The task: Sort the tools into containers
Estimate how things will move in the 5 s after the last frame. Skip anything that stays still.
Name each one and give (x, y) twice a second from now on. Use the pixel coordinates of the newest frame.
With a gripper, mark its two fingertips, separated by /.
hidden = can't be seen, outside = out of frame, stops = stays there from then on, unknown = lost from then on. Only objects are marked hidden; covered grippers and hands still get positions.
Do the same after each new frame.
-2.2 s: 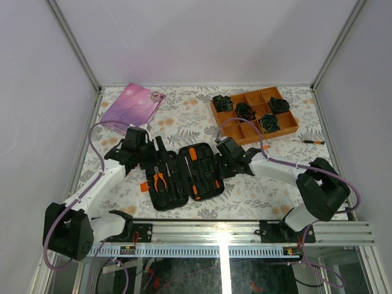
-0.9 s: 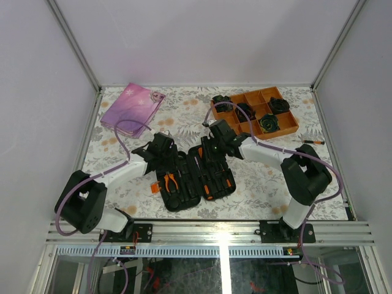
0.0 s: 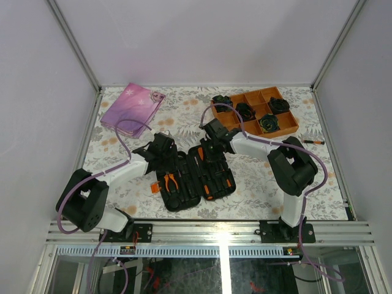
robot's right gripper: (205, 162)/(207, 162) (205, 159)/(207, 159) (203, 161)/(208, 160) (203, 157)/(207, 157) (204, 157)/(206, 157) (205, 159)/(205, 159) (205, 160)/(205, 160) (206, 163)/(206, 163) (206, 166)/(206, 166) (205, 161)/(205, 161) (206, 155)/(210, 154)

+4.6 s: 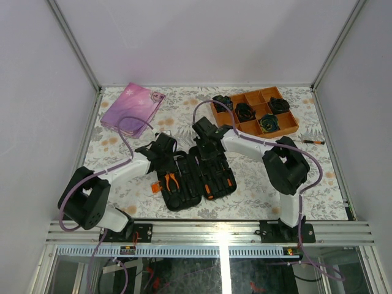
robot's left gripper: (171, 168)/(173, 167) (170, 162)/(177, 161) (182, 151)/(190, 151) (199, 152)/(204, 152) (201, 154)/(205, 154) (203, 154)/(206, 154) (203, 153)/(206, 153) (200, 151)/(208, 151) (189, 139)/(199, 140) (176, 147)/(187, 148) (176, 147)/(187, 148)
robot's right gripper: (203, 160)/(204, 160) (213, 160)/(216, 159) (220, 172)/(220, 172) (214, 177)/(214, 177) (214, 179)/(214, 179) (214, 179)/(214, 179) (214, 180)/(214, 180) (213, 166)/(217, 164) (245, 144)/(256, 146) (255, 143)/(267, 148) (254, 145)/(264, 149)

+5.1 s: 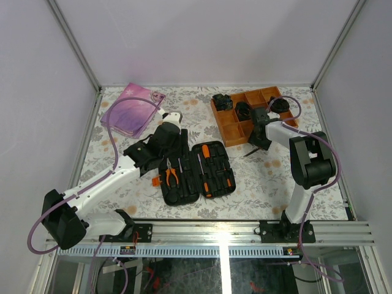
orange and black utility knife: (255, 150) (256, 154) (252, 163) (247, 170) (247, 170) (247, 170) (246, 168) (240, 160) (212, 160) (195, 169) (192, 175)
robot's left gripper: (176, 147)/(187, 148) (175, 146)/(186, 147) (175, 146)/(186, 147) (174, 146)/(185, 146) (173, 145)/(184, 146) (173, 145)/(184, 146) (171, 144)/(182, 144) (142, 146)/(152, 142) (140, 152)/(150, 148) stops
robot's right gripper: (254, 145)/(263, 148) (257, 149)/(260, 150) (253, 160)/(255, 160) (245, 167)/(251, 165) (243, 164)/(250, 163) (243, 162)/(247, 161) (247, 161)/(248, 161) (236, 147)/(238, 146) (206, 148)/(207, 147) (192, 158)/(193, 157) (188, 165)/(189, 165)

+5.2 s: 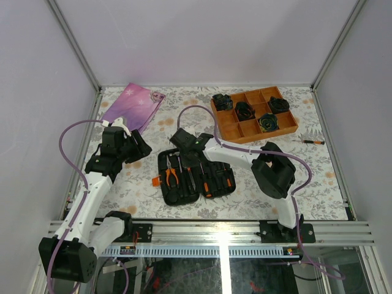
robot's right gripper: (187, 166)/(189, 165) (187, 167)/(190, 167) (187, 167)/(191, 167) (187, 170)/(189, 170) (189, 174)/(189, 174) (189, 174)/(189, 174) (190, 176)/(190, 176) (190, 176)/(190, 176) (188, 165)/(192, 163) (218, 152)/(223, 151) (220, 149)/(226, 148)

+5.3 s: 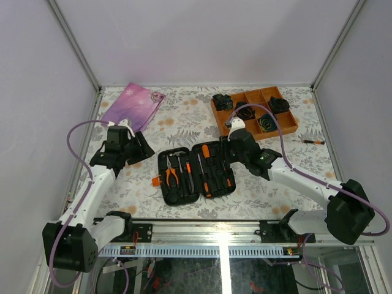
robot's left gripper: (143, 156)/(153, 152) (146, 157)/(155, 153) (156, 165)/(166, 161) (158, 162)/(167, 158) (160, 160)/(167, 156) stops
robot's right gripper: (218, 153)/(226, 152) (205, 166)/(211, 163) (192, 171)/(200, 164) (189, 172)/(196, 164) (189, 172)/(196, 165) (191, 170)/(197, 164) (191, 169)/(198, 162) (190, 169)/(197, 163) (191, 168)/(197, 162) stops

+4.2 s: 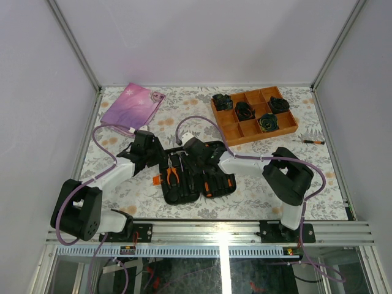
robot's left gripper: (160, 160)/(167, 156) (160, 159)/(167, 156) (160, 159)/(167, 156) (160, 160)/(167, 156) (156, 158)/(166, 154) (153, 148)/(164, 144) (149, 151)/(162, 149) (149, 155)/(161, 153) stops
robot's right gripper: (190, 167)/(197, 162) (190, 166)/(197, 161) (189, 167)/(197, 161) (196, 157)/(206, 152) (211, 157)/(223, 154) (240, 140)/(254, 142) (284, 138)/(296, 151) (305, 133)/(312, 148) (307, 133)/(313, 146) (307, 139)/(310, 146) (309, 144)/(309, 144)

